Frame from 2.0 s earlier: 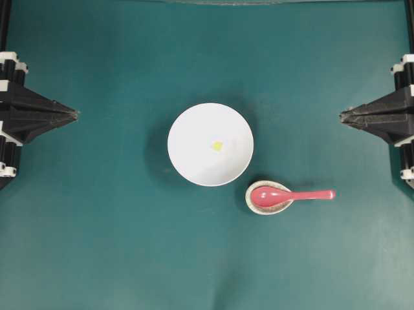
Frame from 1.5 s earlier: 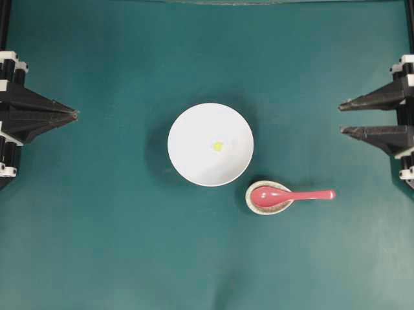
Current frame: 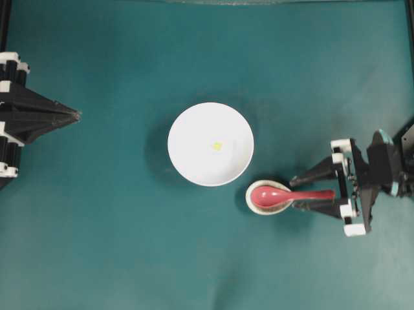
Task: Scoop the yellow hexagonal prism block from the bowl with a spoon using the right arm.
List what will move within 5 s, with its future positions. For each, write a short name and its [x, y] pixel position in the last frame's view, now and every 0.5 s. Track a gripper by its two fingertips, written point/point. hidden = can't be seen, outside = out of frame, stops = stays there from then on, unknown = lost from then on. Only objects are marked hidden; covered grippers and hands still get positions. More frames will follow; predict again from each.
red spoon: [287, 196] [287, 196] [287, 197] [286, 198] [286, 201] [273, 179] [253, 151] [246, 149] [244, 144] [236, 142] [220, 142]
yellow hexagonal block: [217, 146] [217, 146] [217, 146] [217, 146] [217, 146] [217, 146] [217, 146] [217, 146] [217, 146] [212, 146] [195, 146]
robot's right gripper: [300, 214]/[295, 176] [303, 217]/[299, 180] [302, 214]/[299, 180] [300, 209]/[298, 186] [303, 213]/[299, 188] [288, 191]/[286, 166] [269, 158]/[269, 134] [258, 153]/[258, 131] [255, 148]/[255, 126] [244, 148]/[245, 126] [225, 147]/[226, 125]

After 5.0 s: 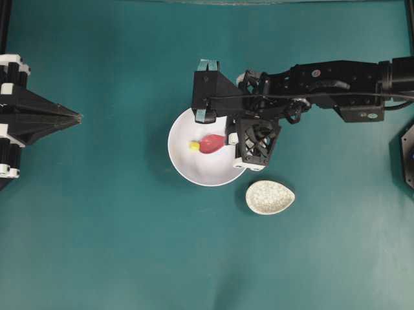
red spoon: [220, 142] [208, 137] [204, 136] [202, 136] [206, 134] [216, 132] [236, 146] [236, 152] [230, 149] [219, 142] [209, 137]
yellow hexagonal block: [195, 146] [181, 140] [180, 138] [179, 136] [183, 138] [213, 149] [210, 148] [210, 148] [207, 146] [197, 141] [188, 136]
robot's right gripper: [225, 147]/[226, 125] [213, 143]/[215, 120] [211, 142]/[213, 120] [205, 141]/[207, 118] [214, 142]/[215, 119] [224, 139]/[226, 114] [247, 155]/[250, 132] [246, 159]/[249, 137] [235, 156]/[239, 135] [222, 148]/[226, 127] [213, 142]/[216, 120]

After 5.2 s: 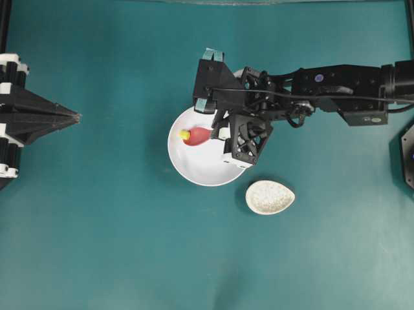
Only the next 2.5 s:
red spoon: [206, 135] [205, 134] [206, 133] [233, 120] [243, 117] [243, 117]
yellow hexagonal block: [184, 134] [182, 134] [179, 133] [207, 120] [218, 116] [217, 116]
robot's right gripper: [210, 141]/[214, 119] [209, 139]/[212, 116] [215, 144]/[216, 119] [258, 131]/[259, 103] [260, 131]/[261, 102] unknown

